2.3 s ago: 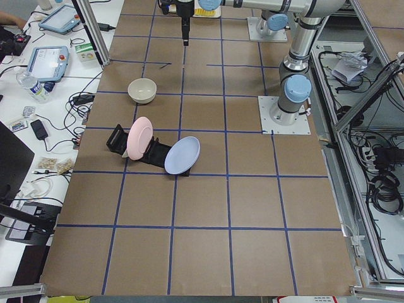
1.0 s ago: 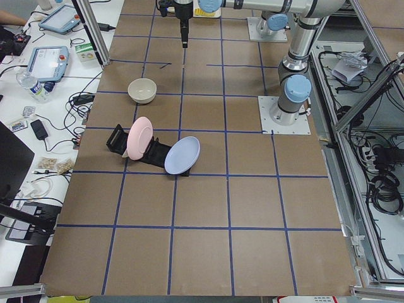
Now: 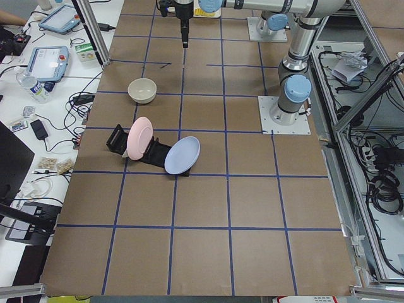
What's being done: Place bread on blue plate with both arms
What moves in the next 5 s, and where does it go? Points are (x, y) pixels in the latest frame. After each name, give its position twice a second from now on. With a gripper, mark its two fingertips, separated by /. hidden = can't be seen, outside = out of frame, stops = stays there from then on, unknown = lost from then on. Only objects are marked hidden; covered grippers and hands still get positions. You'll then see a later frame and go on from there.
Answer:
blue plate: (182, 155) (182, 155) (182, 155) (182, 155) (182, 155) (183, 155) (184, 153) (189, 145) (193, 136) (187, 102) (180, 68)
right gripper: (186, 48)/(186, 45) (187, 75)/(188, 71) (188, 102)/(191, 97) (189, 140)/(194, 135) (188, 161)/(193, 155) (189, 173)/(194, 168) (195, 170)/(199, 167) (200, 162)/(204, 159) (205, 153)/(208, 150) (196, 116)/(200, 114) (188, 80)/(191, 77)

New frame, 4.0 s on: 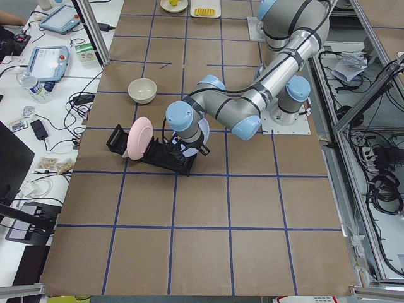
blue plate: (193, 138) (187, 103) (181, 69) (176, 45) (177, 52) (179, 57) (181, 57) stops
yellow ridged bread: (204, 12) hidden hidden hidden hidden (204, 12) (204, 12) (204, 12) (204, 12) (198, 15) (190, 19)
right gripper: (205, 154)/(208, 151) (197, 118)/(200, 115) (188, 81)/(192, 79) (183, 56)/(186, 54) (186, 63)/(190, 62) (191, 69)/(194, 67) (188, 61)/(191, 60) (184, 52)/(186, 50) (179, 43)/(180, 40) (180, 42)/(181, 39) (183, 43)/(184, 41)

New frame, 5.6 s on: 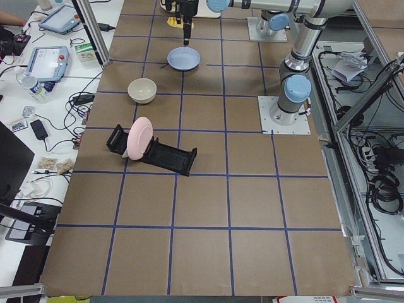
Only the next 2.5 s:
yellow ridged bread: (180, 23) (180, 45) (181, 59) stops
left gripper: (179, 24)/(179, 20) (179, 45)/(179, 41) (178, 51)/(179, 47) (177, 29)/(177, 26) (175, 16)/(175, 13) (172, 15)/(173, 11)

